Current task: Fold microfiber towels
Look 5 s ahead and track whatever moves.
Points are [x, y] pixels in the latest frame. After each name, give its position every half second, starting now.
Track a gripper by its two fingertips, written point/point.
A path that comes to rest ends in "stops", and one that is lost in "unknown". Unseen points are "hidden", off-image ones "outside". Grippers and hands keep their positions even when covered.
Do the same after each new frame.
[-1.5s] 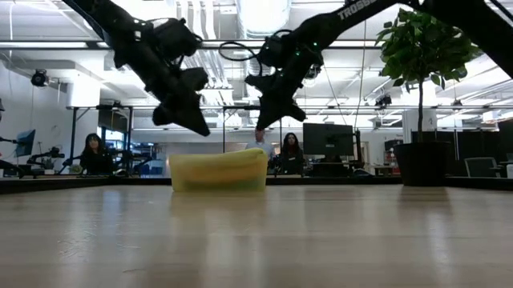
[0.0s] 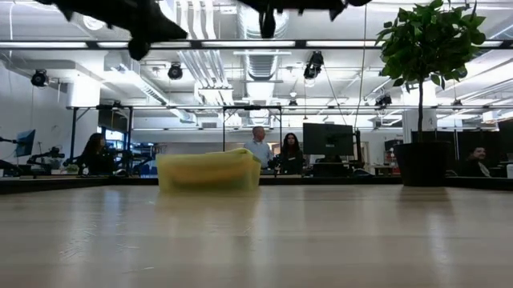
robot's left gripper: [191, 43]/[191, 43] [181, 29]/[181, 29] outside outside [144, 3]/[144, 3] [150, 17]/[150, 17] [115, 24]/[115, 24] [122, 25]/[122, 25] [132, 51]/[132, 51] [132, 80]/[132, 80] [128, 91]/[128, 91]
robot's right gripper: [226, 4]/[226, 4] outside outside outside outside outside outside outside/[410, 1] [403, 19]/[401, 25] [404, 27]/[401, 33] [399, 75]/[398, 80]

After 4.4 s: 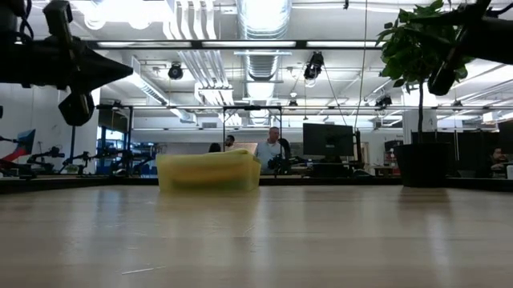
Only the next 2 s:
robot's left gripper: [133, 82]/[133, 82] [128, 88]/[128, 88] [128, 102]/[128, 102] [128, 112]/[128, 112] [127, 119]/[127, 119]
robot's right gripper: [405, 20]/[403, 26] [399, 73]/[398, 78] stops

